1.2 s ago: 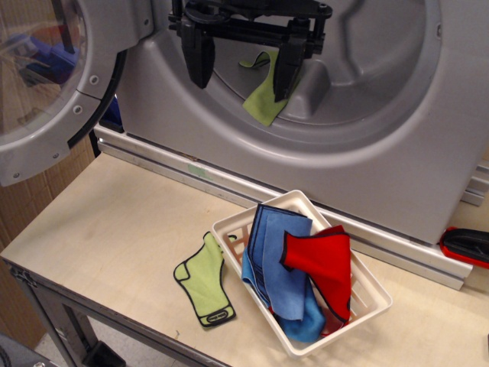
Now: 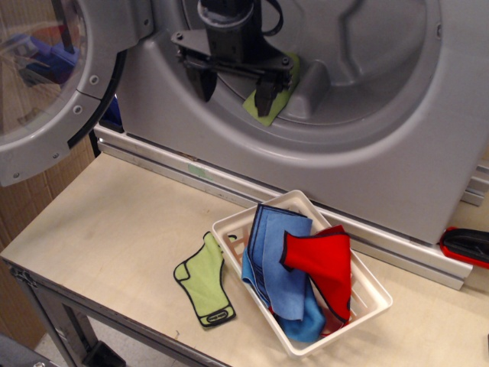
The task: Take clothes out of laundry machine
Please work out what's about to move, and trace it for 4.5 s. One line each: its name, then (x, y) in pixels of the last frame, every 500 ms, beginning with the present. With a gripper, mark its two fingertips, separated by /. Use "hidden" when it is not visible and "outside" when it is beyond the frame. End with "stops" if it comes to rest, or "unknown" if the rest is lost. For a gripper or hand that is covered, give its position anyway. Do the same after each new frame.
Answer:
light green sock: (270, 89) (270, 89) (270, 89) (259, 89) (242, 92) (247, 140) (274, 217) (264, 256) (246, 260) (251, 251)
black robot gripper: (206, 101)/(263, 116) (226, 79)/(275, 95) (249, 86)/(284, 98) (248, 88)/(266, 95) (240, 91)/(249, 96) (250, 139)/(258, 142) (277, 217)/(285, 221) (261, 258)/(271, 263) (234, 244)/(259, 252) (233, 181)/(291, 197)

